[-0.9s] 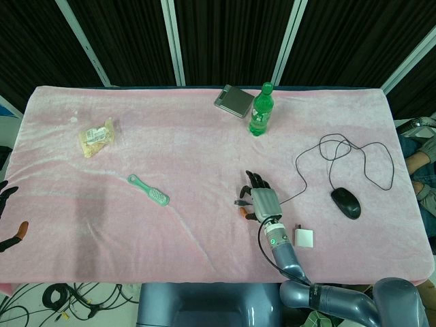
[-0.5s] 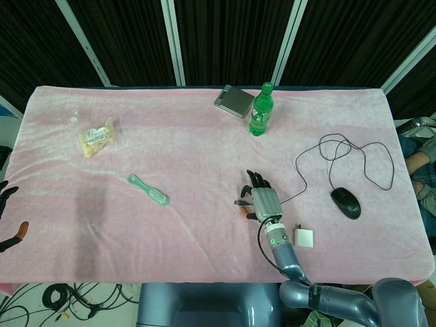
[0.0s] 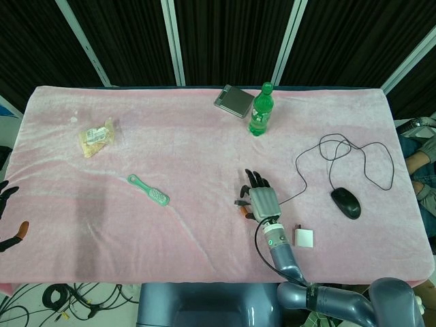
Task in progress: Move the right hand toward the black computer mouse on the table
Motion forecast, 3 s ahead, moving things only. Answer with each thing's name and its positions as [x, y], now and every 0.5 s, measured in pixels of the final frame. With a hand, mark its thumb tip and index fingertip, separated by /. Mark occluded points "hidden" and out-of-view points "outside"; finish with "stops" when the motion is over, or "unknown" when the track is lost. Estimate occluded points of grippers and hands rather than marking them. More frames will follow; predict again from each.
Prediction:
USB plug of mouse cable: [241, 203] [241, 203] [241, 202] [240, 200] [247, 196] [266, 204] [260, 232]
right robot hand: [241, 206]/[242, 197] [242, 207]/[243, 198] [241, 206]/[242, 201] [241, 203]/[241, 198] [248, 200]/[248, 194] [266, 208]/[267, 202] [262, 236]/[262, 230]

